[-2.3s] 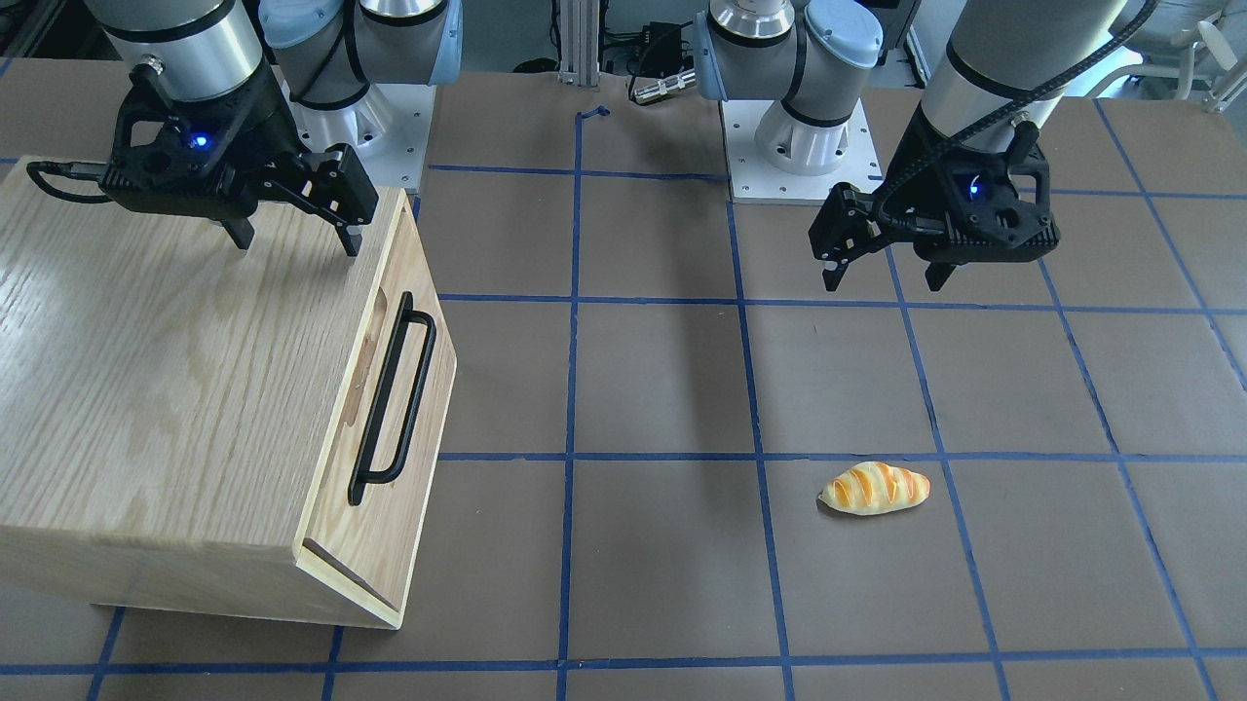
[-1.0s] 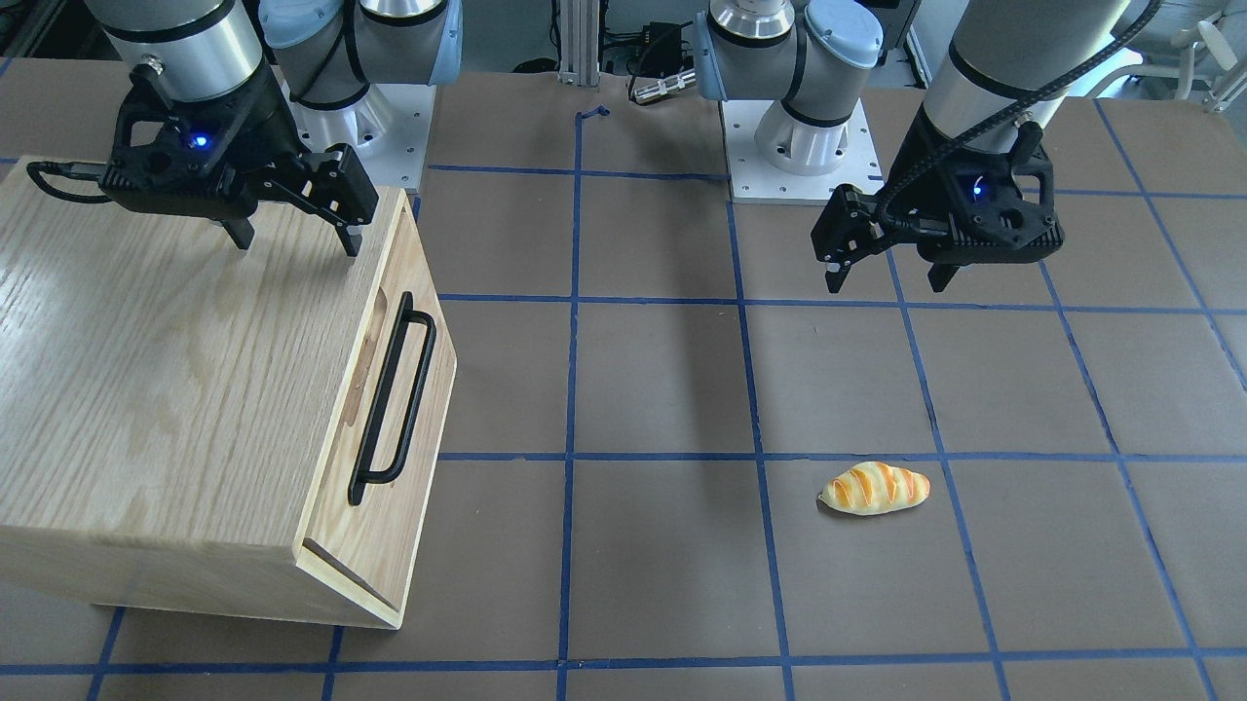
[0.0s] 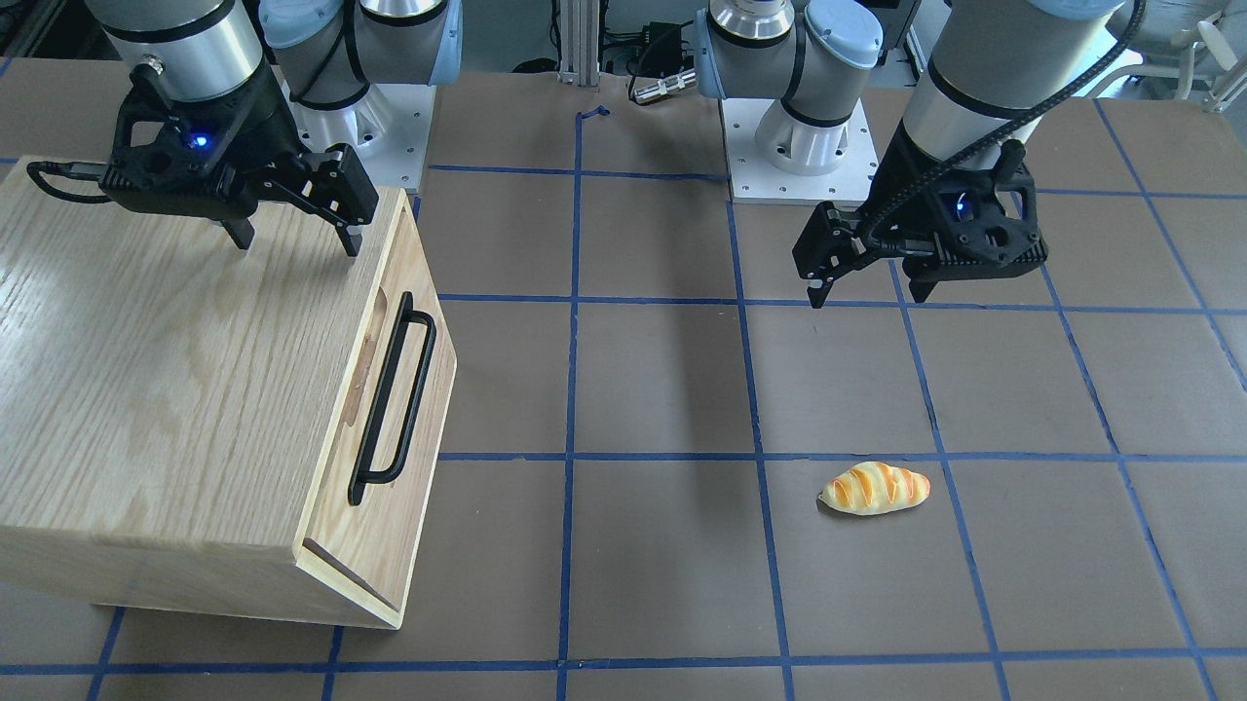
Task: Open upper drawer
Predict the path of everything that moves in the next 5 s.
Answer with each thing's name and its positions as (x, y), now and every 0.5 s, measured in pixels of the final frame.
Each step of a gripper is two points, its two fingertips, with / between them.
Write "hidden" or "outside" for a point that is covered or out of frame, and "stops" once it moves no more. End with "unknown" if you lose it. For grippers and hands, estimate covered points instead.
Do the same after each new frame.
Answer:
robot's left gripper: (909, 295)/(817, 301) (834, 306)/(741, 315) (752, 319)/(658, 325) (671, 335)/(577, 342) (599, 354)/(504, 360) (549, 368)/(455, 373) (522, 375)/(428, 377) (509, 380)/(415, 382) (507, 385)/(414, 388) (508, 387)/(416, 390) (520, 391)/(428, 396)

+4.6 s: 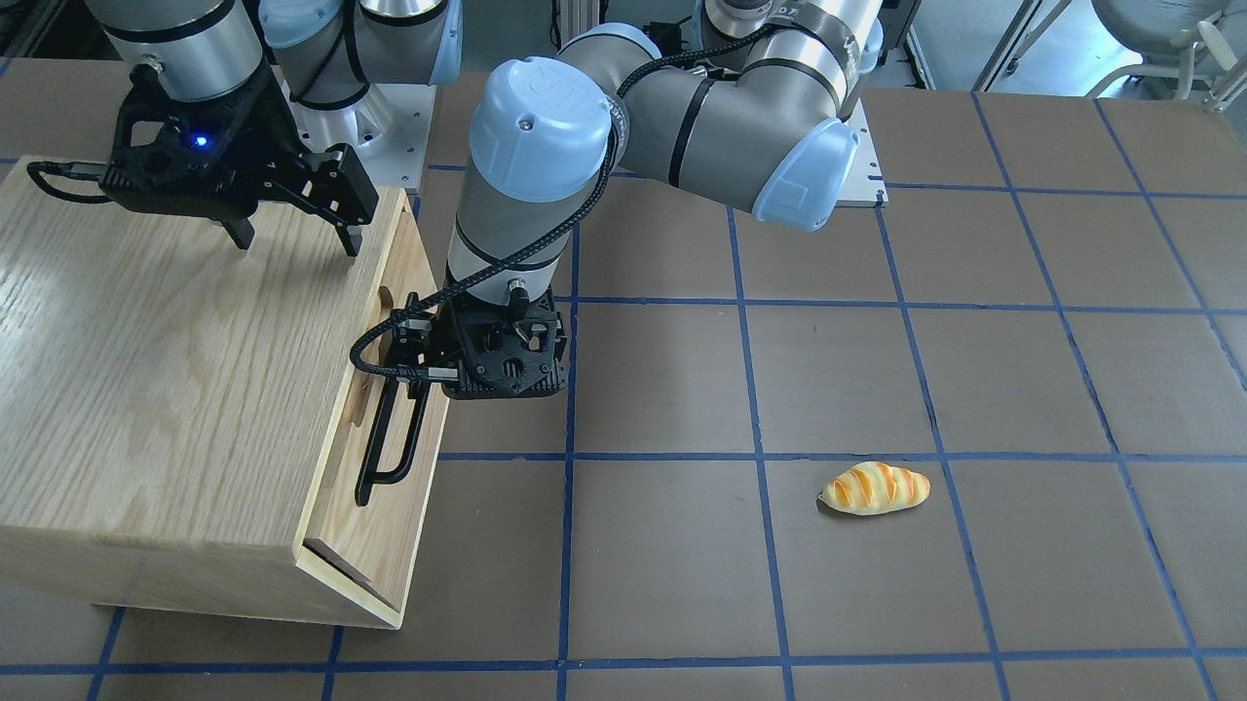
wooden upper drawer with black handle: (382, 399) (388, 399) (392, 400) (396, 400) (399, 401) (404, 401) (413, 402) (422, 403) (431, 403) stops
robot's left gripper: (510, 388)/(418, 392) (524, 392)/(432, 397) (532, 390)/(440, 396) (543, 391)/(451, 396) (549, 389)/(457, 395) (562, 395)/(470, 401) (576, 400)/(484, 407) (601, 402)/(509, 409) (620, 406)/(528, 413) (630, 409)/(538, 416) (646, 410)/(554, 417)

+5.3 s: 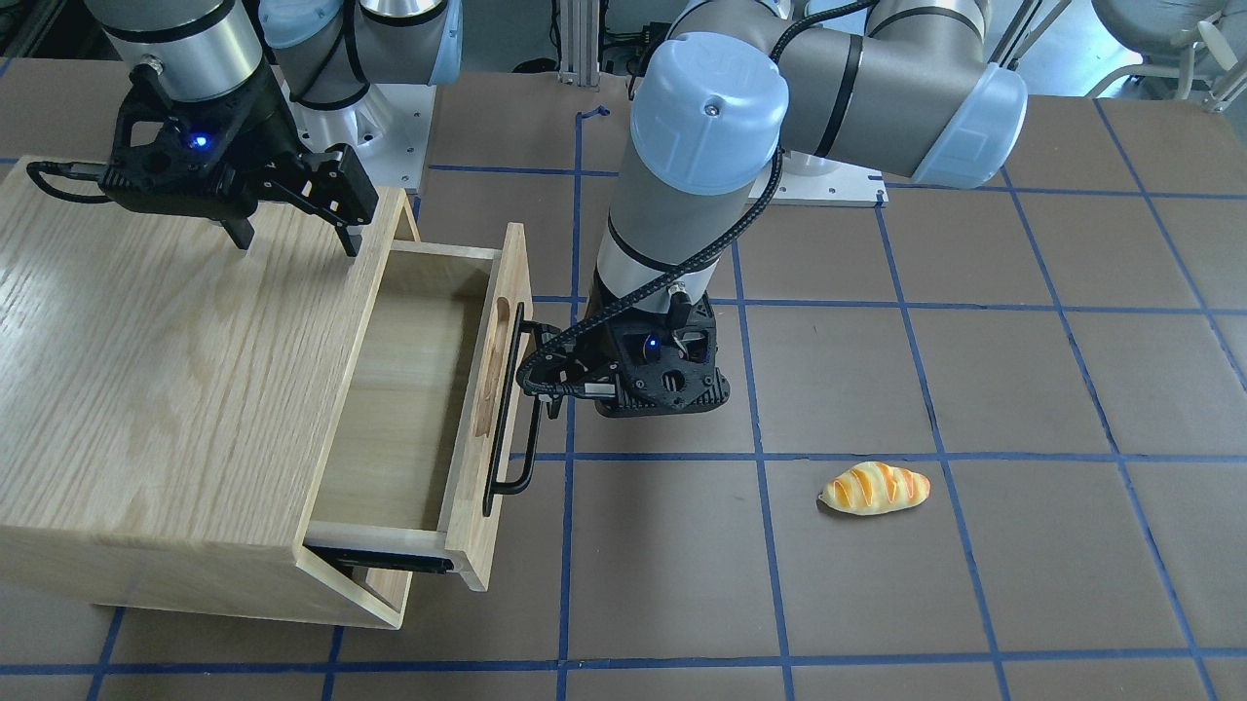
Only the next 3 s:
robot's left gripper: (651, 404)/(557, 411) (658, 399)/(564, 406) (798, 381)/(699, 384) (916, 362)/(814, 364) (965, 339)/(865, 338) (966, 324)/(868, 324) (964, 323)/(867, 323)

